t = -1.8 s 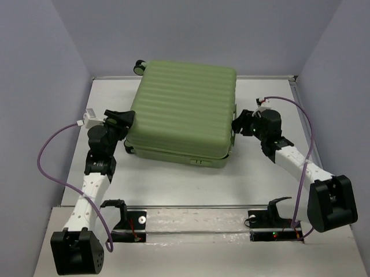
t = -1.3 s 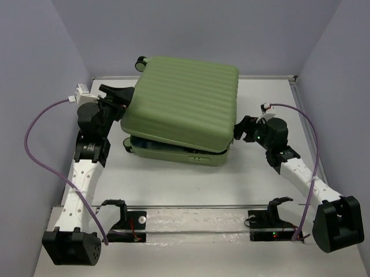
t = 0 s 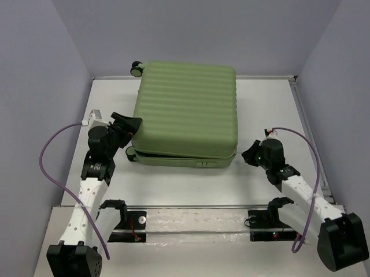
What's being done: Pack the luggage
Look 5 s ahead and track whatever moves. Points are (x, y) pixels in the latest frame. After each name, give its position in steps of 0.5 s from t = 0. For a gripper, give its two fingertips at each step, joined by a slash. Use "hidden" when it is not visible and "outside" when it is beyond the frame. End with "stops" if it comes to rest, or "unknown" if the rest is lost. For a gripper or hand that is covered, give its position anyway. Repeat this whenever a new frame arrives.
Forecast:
green hard-shell suitcase: (186, 114) (187, 113) (184, 112) (176, 111) (171, 111) (169, 110) (169, 110) (168, 110) (167, 109) (165, 107) (165, 107)
robot's left gripper: (131, 131)/(141, 119) (135, 129)/(142, 117) (128, 122)/(136, 109) (89, 109)/(105, 95) (163, 136)/(166, 137) (187, 167)/(190, 168) (190, 152)/(194, 153) (189, 152)/(193, 153) (193, 155)/(197, 157) (190, 147)/(194, 148) (190, 142)/(195, 143)
robot's right gripper: (241, 153)/(241, 153) (227, 152)/(227, 152) (223, 151)/(223, 151) (217, 147)/(218, 147) (210, 146)/(213, 146) (220, 159)/(223, 157) (214, 160)/(218, 157) (209, 154)/(212, 150) (207, 157)/(207, 157) (203, 170)/(203, 170) (197, 181)/(200, 178)

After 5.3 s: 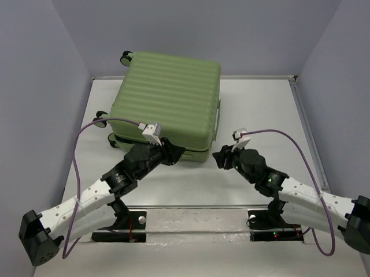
green hard-shell suitcase: (165, 107) (165, 107) (165, 106) (167, 106) (168, 106) (171, 107) (171, 107) (171, 107) (171, 108) (176, 112) (181, 114)
robot's left gripper: (181, 147)/(185, 148) (181, 158)/(186, 159) (186, 152)/(191, 153) (191, 149)/(196, 150) (190, 148)/(201, 151) (113, 119)/(131, 111) (103, 121)/(115, 108) (111, 112)/(117, 104) (111, 114)/(117, 107) (116, 128)/(124, 120) (119, 128)/(128, 122)
robot's right gripper: (212, 154)/(219, 151) (207, 157)/(213, 152) (208, 153)/(208, 153) (201, 161)/(201, 160) (198, 160)/(199, 159) (197, 164)/(198, 164) (199, 164)/(199, 164) (199, 165)/(199, 164) (183, 161)/(184, 160) (148, 168)/(149, 167) (213, 138)/(213, 138)

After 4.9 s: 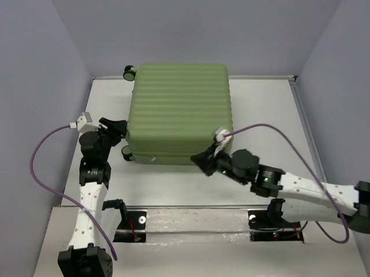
green hard-shell suitcase: (179, 114) (190, 114) (185, 109) (152, 113) (154, 112) stops
robot's left gripper: (118, 128)/(126, 121) (132, 133)/(142, 128) (145, 138)/(155, 135) (186, 158)/(197, 163) (198, 161)/(198, 161) (191, 159)/(206, 165) (172, 153)/(189, 154) (184, 154)/(199, 157) (192, 161)/(205, 164) (196, 160)/(209, 163) (201, 160)/(203, 160)
robot's right gripper: (189, 158)/(190, 158) (251, 125)/(251, 125) (247, 110)/(247, 110) (209, 94)/(221, 93) (216, 149)/(219, 147) (208, 147)/(212, 144) (208, 146)/(210, 143) (208, 144)/(211, 141) (205, 143)/(209, 139) (202, 140)/(204, 136) (204, 137)/(204, 137)

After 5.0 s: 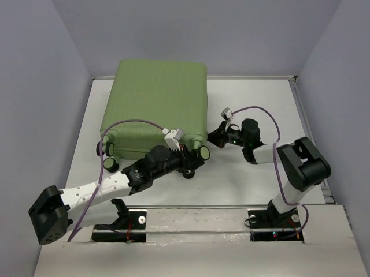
robot's left gripper: (201, 160)/(203, 160) (203, 158)/(206, 158) (201, 154)/(204, 155) (203, 145)/(206, 145) (190, 124)/(204, 126) (193, 136)/(208, 137) (202, 142)/(218, 143) (203, 141)/(214, 139) (204, 141)/(213, 138) (196, 144)/(205, 142) (194, 145)/(202, 143)
robot's right gripper: (204, 137)/(204, 137) (203, 148)/(203, 148) (190, 191)/(190, 191) (176, 213)/(176, 213) (208, 164)/(212, 162) (211, 162)/(218, 159) (212, 162)/(219, 159) (212, 162)/(220, 159) (214, 159)/(222, 156) (212, 145)/(218, 142) (204, 142)/(208, 136)

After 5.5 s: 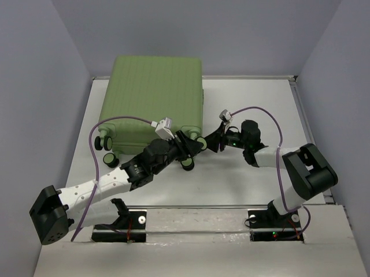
green hard-shell suitcase: (153, 107) (153, 107) (157, 108) (159, 107) (162, 107) (163, 108) (163, 108) (163, 108) (164, 107) (165, 105) (166, 103)
robot's left gripper: (194, 145)/(202, 143) (194, 145)/(203, 143) (202, 144)/(211, 142) (205, 139)/(215, 136) (198, 131)/(217, 131) (117, 159)/(136, 150) (107, 154)/(129, 145) (114, 147)/(136, 141) (121, 150)/(138, 144) (126, 149)/(139, 143) (133, 147)/(144, 141)
robot's right gripper: (201, 144)/(203, 139) (202, 140)/(202, 140) (200, 151)/(200, 151) (183, 147)/(183, 147) (193, 173)/(193, 173) (187, 167)/(195, 162) (186, 174)/(196, 167) (184, 168)/(196, 161) (186, 155)/(199, 149) (189, 150)/(202, 145) (198, 141)/(206, 139)

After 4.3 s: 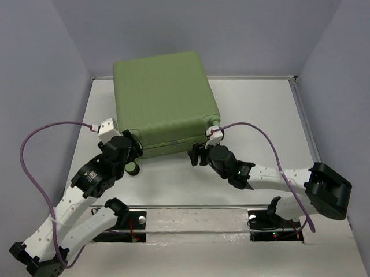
green hard-shell suitcase: (164, 106) (166, 104) (165, 103) (165, 102) (165, 102) (171, 102) (178, 102) (185, 101) stops
robot's left gripper: (124, 150)/(139, 144) (130, 148)/(143, 142) (133, 147)/(144, 142) (133, 147)/(144, 142) (134, 147)/(145, 142) (148, 142)/(158, 138) (165, 144)/(175, 141) (182, 142)/(191, 140) (183, 130)/(191, 129) (177, 145)/(181, 144) (186, 153)/(186, 153)
robot's right gripper: (188, 151)/(201, 146) (196, 144)/(206, 142) (189, 137)/(196, 134) (192, 135)/(200, 133) (199, 132)/(199, 132) (180, 149)/(180, 149) (158, 162)/(158, 162) (163, 196)/(170, 185) (193, 164)/(208, 156) (191, 150)/(207, 143) (190, 149)/(205, 141)

